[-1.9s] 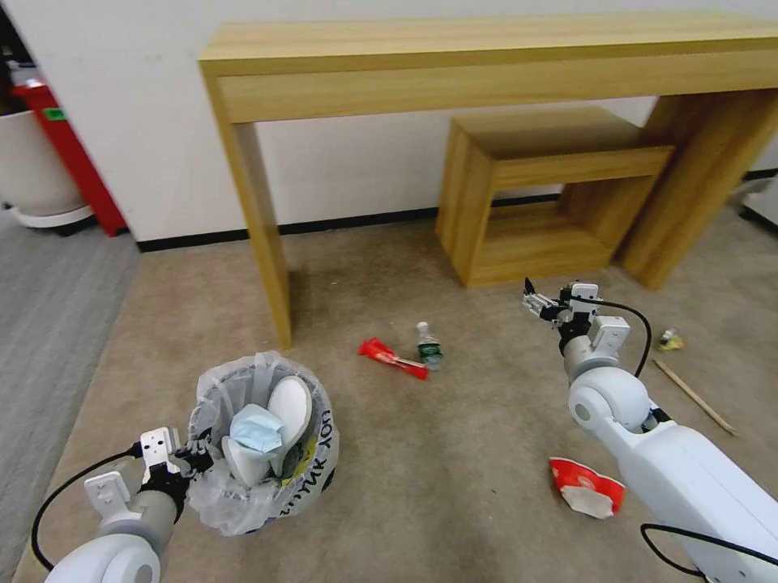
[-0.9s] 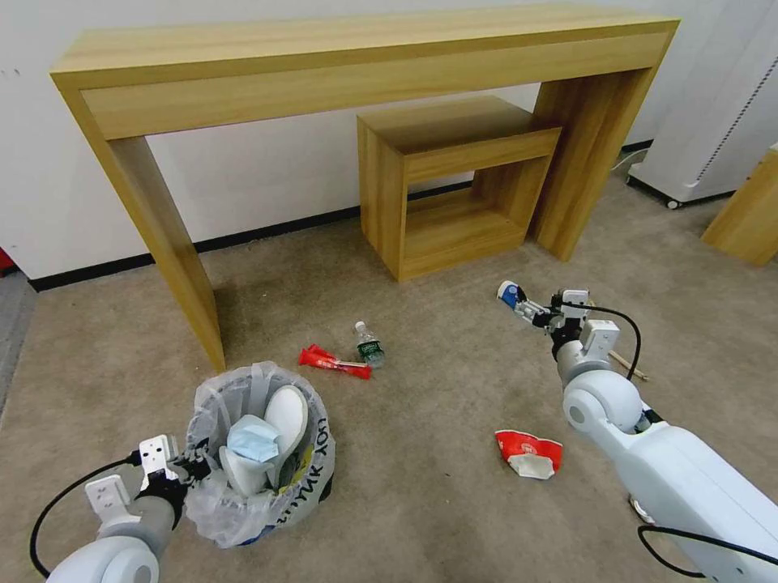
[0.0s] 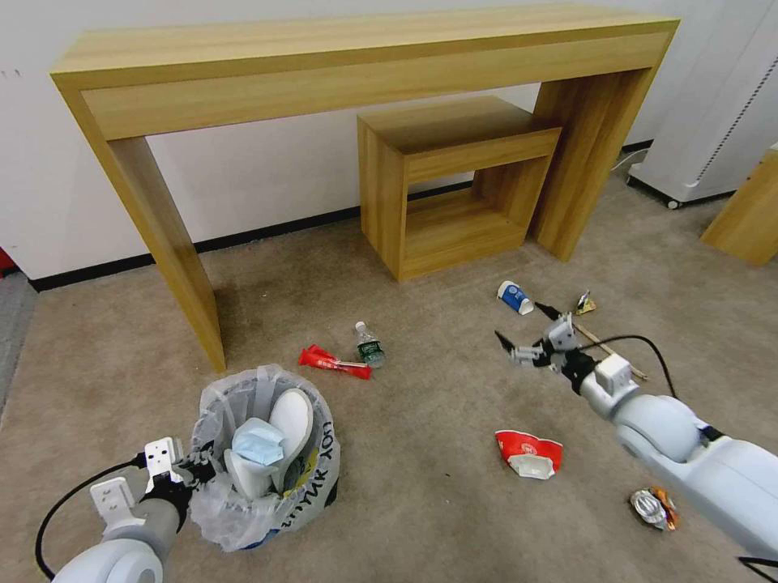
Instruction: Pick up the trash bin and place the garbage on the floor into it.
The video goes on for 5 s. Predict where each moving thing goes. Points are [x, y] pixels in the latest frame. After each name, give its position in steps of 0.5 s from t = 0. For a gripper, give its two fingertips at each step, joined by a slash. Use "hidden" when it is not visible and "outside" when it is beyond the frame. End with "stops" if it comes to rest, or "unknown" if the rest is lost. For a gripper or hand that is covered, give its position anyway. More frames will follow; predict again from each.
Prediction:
crumpled red and white paper bag: [529, 454] [529, 454] [529, 454] [529, 454] [529, 454] [531, 452] [525, 429] [440, 413] [355, 398] [294, 405] [280, 427]
robot's right gripper: [532, 312]/[496, 346] [545, 362]/[539, 412] [556, 417]/[548, 460] [543, 431]/[534, 467] [528, 445]/[523, 463] [526, 450]/[524, 457] [519, 435]/[519, 435] [434, 328]/[434, 329] [342, 361]/[342, 361] [296, 408]/[296, 409] [280, 433]/[280, 433]

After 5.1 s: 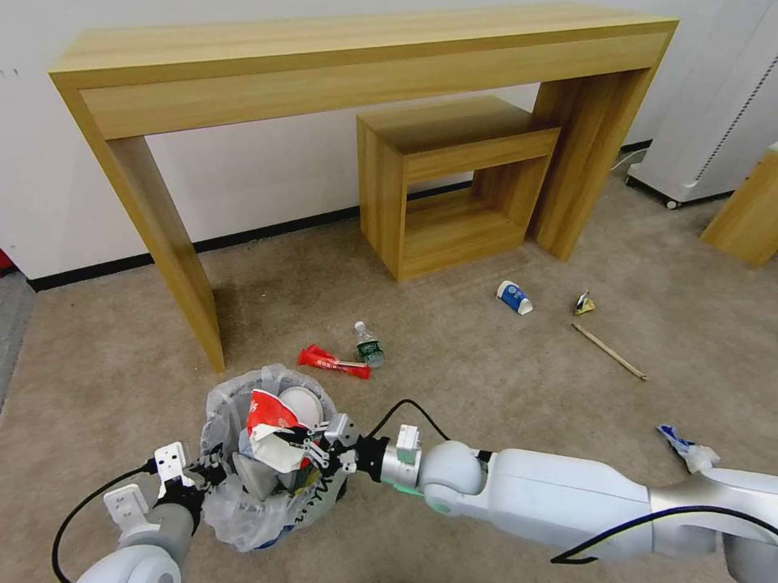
crumpled red and white paper bag: [277, 430] [269, 430] [276, 439] [283, 447] [282, 460] [278, 470] [297, 455] [291, 454] [283, 448] [276, 448] [274, 447]
robot's left gripper: [221, 446]/[221, 446] [223, 448]/[223, 447] [224, 450]/[225, 449] [225, 449]/[226, 449] [229, 447]/[229, 447] [231, 448]/[231, 447] [235, 447]/[235, 447] [226, 445]/[226, 445] [215, 439]/[215, 439] [208, 438]/[208, 438] [206, 437]/[206, 437]
robot's right gripper: [277, 434]/[277, 434] [269, 433]/[268, 435] [295, 406]/[276, 435] [313, 392]/[281, 439] [310, 401]/[279, 450] [313, 412]/[289, 465] [320, 383]/[290, 431] [390, 270]/[348, 292] [562, 241]/[512, 243] [621, 269]/[567, 264] [613, 275]/[557, 270]

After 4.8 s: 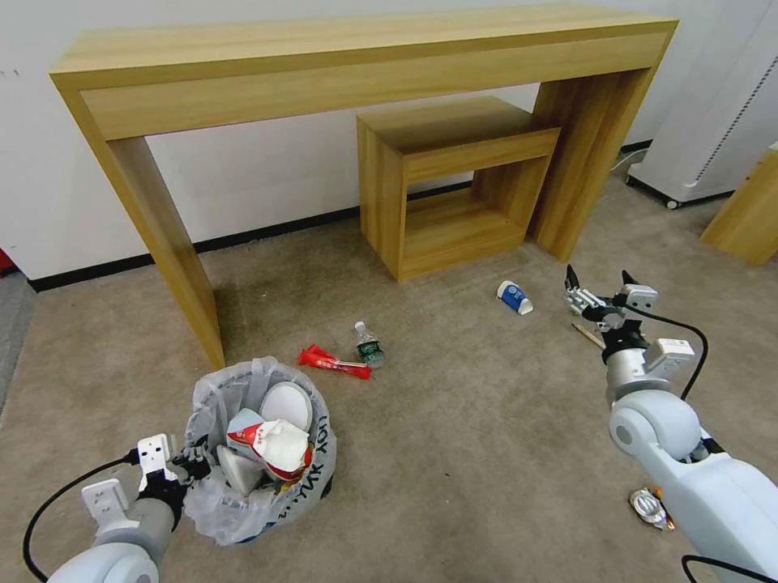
plastic water bottle with green label: [370, 345] [370, 345] [370, 345] [370, 345] [370, 345] [386, 344] [408, 344] [414, 344] [413, 346] [412, 359] [413, 381]
long red wrapper: [333, 362] [333, 362] [333, 362] [333, 362] [333, 362] [351, 361] [374, 361] [380, 361] [379, 363] [378, 376] [377, 401]
robot's right gripper: [624, 273]/[569, 268] [601, 281]/[545, 279] [587, 286]/[532, 286] [580, 290]/[526, 290] [575, 290]/[521, 291] [575, 289]/[522, 291] [570, 288]/[517, 291] [574, 286]/[520, 290] [576, 290]/[523, 293] [573, 289]/[520, 293] [569, 291]/[517, 295]

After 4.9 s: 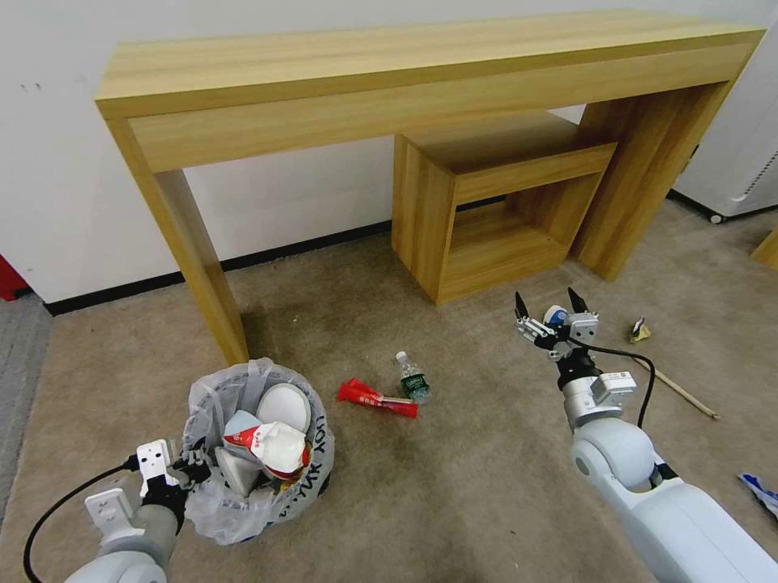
plastic water bottle with green label: [413, 379] [414, 392] [415, 404] stops
long red wrapper: [377, 398] [377, 412] [377, 426] stops
robot's right gripper: [570, 291]/[517, 295] [565, 290]/[513, 295] [561, 292]/[508, 297] [543, 297]/[492, 307] [498, 313]/[452, 326] [463, 340]/[422, 354] [461, 330]/[420, 344] [454, 369]/[414, 382] [476, 402]/[436, 408] [449, 405]/[411, 412] [440, 409]/[406, 416]

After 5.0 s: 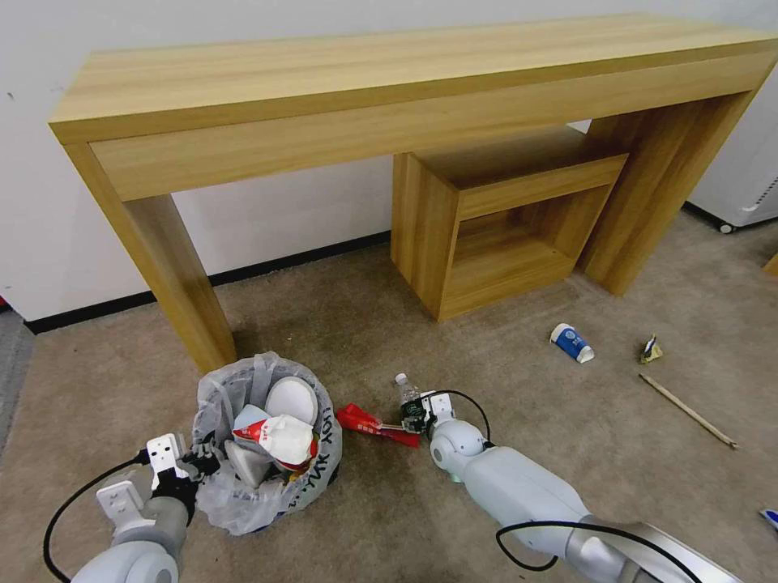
plastic water bottle with green label: [413, 404] [416, 402] [409, 394] [361, 358] [325, 347] [306, 374] [288, 402] [276, 419] stops
robot's right gripper: [440, 409]/[406, 416] [428, 410]/[408, 416] [425, 391]/[419, 392] [381, 324]/[377, 326] [315, 374]/[311, 379] [300, 394]/[298, 398] [303, 405]/[289, 428] [317, 370]/[282, 413] [380, 320]/[342, 343] [400, 354]/[375, 383] [412, 394]/[395, 420]

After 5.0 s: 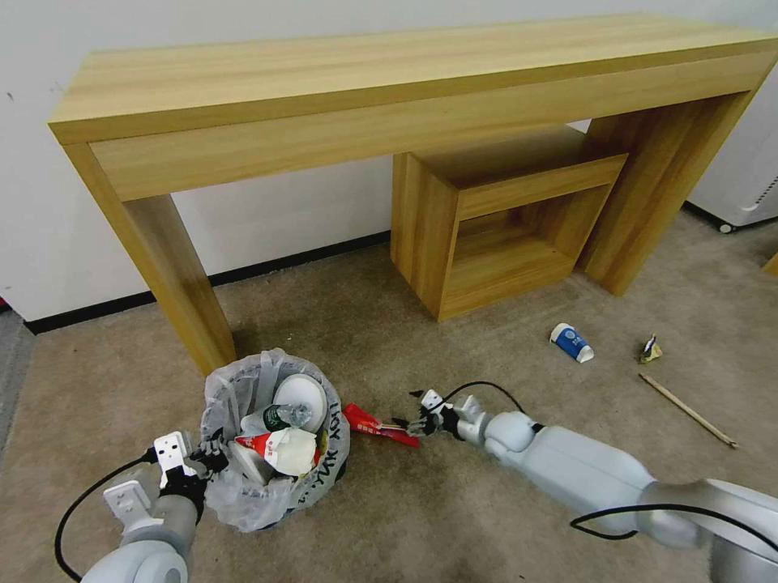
long red wrapper: [377, 426] [377, 426] [377, 426] [377, 429] [372, 423] [365, 362] [342, 318] [259, 340] [215, 374] [217, 390] [233, 393]
robot's right gripper: [412, 394]/[395, 420] [385, 413]/[369, 439] [385, 418]/[372, 440] [381, 428]/[373, 441] [375, 432]/[375, 432] [383, 395]/[383, 395] [329, 318]/[328, 318] [257, 351]/[257, 351] [226, 400]/[226, 401] [234, 411]/[234, 411] [247, 404]/[240, 422]

